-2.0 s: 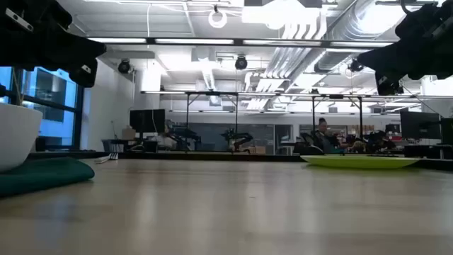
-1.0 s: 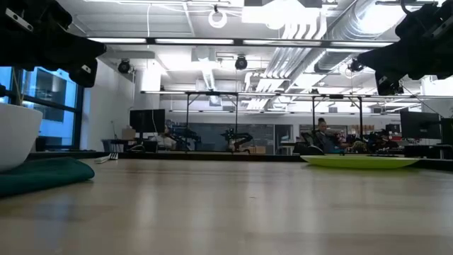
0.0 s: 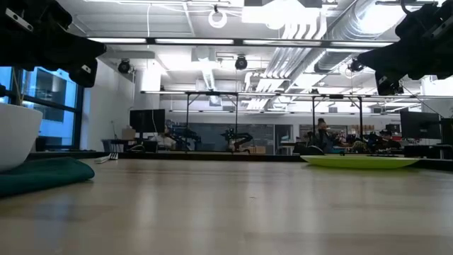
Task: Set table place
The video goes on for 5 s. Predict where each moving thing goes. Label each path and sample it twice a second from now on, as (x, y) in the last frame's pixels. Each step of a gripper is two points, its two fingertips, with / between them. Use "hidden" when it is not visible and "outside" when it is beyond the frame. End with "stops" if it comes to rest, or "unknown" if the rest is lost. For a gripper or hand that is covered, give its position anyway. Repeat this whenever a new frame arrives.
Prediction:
robot's left gripper: (104, 49)/(104, 49) (104, 49)/(104, 49) (104, 49)/(104, 48) (103, 46)/(103, 46) (109, 0)/outside outside outside outside outside outside outside
robot's right gripper: (357, 60)/(357, 60) (357, 61)/(357, 61) (357, 60)/(357, 60) (357, 60)/(357, 60) (357, 60)/(357, 60) (357, 60)/(357, 60) (357, 61)/(357, 61) (357, 59)/(357, 59) outside outside outside

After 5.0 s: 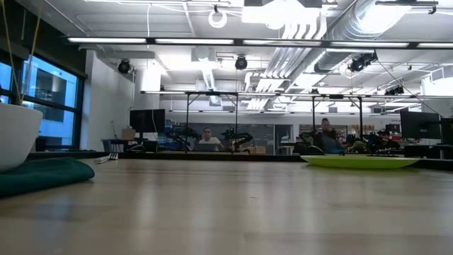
lime green plate: (360, 161) (360, 161) (360, 161) (360, 161) (360, 161) (360, 161) (358, 161) (357, 161) (339, 161) (305, 146) (273, 66)
robot's right gripper: outside outside (298, 18)/(298, 18) (375, 136)/(380, 138) (386, 140)/(413, 147) (390, 146)/(416, 152) (383, 152)/(407, 160) (381, 160)/(404, 167) (387, 166)/(389, 166) (354, 135)/(354, 135) (310, 47)/(310, 47)

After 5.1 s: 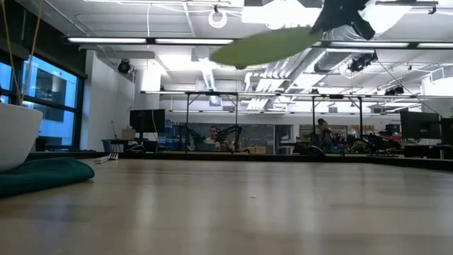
lime green plate: (266, 47) hidden hidden hidden (243, 73) (234, 113) (225, 153) (225, 154) (227, 162) stops
robot's right gripper: (311, 36)/(311, 36) outside outside outside (263, 59)/(263, 59) (246, 113)/(246, 113) (256, 143)/(257, 143) (256, 143)/(258, 144) (254, 138)/(263, 144) (289, 94)/(298, 103) (277, 8)/(278, 30)

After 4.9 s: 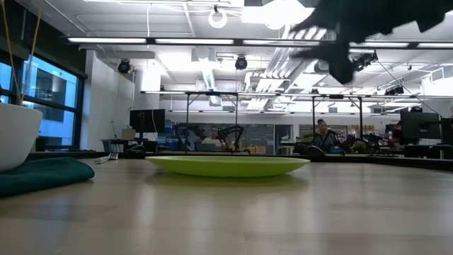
white bowl: (14, 136) (14, 136) (14, 136) (14, 136) (14, 136) (14, 136) (14, 136) (14, 136) (14, 136) (14, 135) (10, 111)
robot's left gripper: outside outside outside outside outside outside (100, 46)/(79, 30) (50, 95)/(21, 82) (39, 117)/(8, 110) outside outside
robot's right gripper: (285, 34)/(288, 55) outside outside outside outside outside outside outside outside outside outside

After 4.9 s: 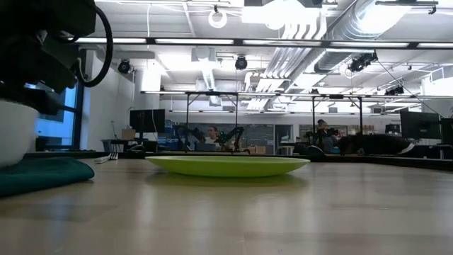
white bowl: (12, 132) (3, 30) hidden hidden hidden hidden (210, 20) (219, 79) (228, 124) (213, 144) (212, 144)
robot's left gripper: outside outside outside outside outside outside (191, 8)/(191, 8) (208, 93)/(208, 93) (211, 130)/(211, 130) (205, 133)/(206, 132) (207, 109)/(208, 107)

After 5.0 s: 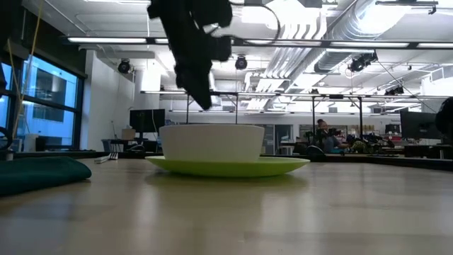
white bowl: (212, 144) (212, 144) (212, 144) (212, 144) (217, 144) (225, 144) stops
robot's left gripper: (207, 109)/(208, 107) (158, 100)/(158, 99) (155, 126)/(155, 126) (154, 140)/(154, 140) (165, 137)/(165, 137) (172, 134)/(172, 134) (168, 28)/(168, 28) outside outside outside outside

